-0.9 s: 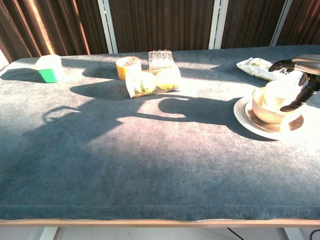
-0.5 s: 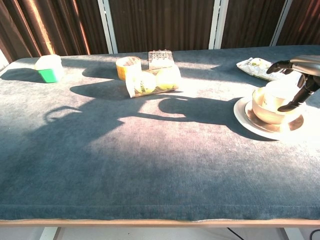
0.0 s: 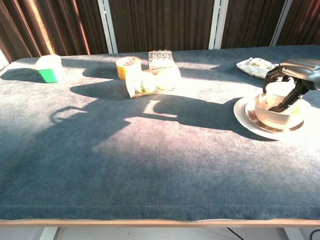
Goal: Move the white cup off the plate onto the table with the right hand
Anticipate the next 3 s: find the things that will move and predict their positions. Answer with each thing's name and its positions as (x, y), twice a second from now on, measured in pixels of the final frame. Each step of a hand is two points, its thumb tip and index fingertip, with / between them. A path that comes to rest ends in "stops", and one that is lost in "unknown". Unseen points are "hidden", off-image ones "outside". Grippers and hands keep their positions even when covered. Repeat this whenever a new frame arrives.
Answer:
white paper cup: (281, 100) (285, 91) (241, 81) (193, 119) (179, 122) (181, 125) (182, 127)
five-fingered robot hand: (269, 109)/(264, 92) (266, 99)/(267, 76) (224, 88)/(225, 58) (174, 125)/(174, 100) (174, 127)/(163, 78) outside outside

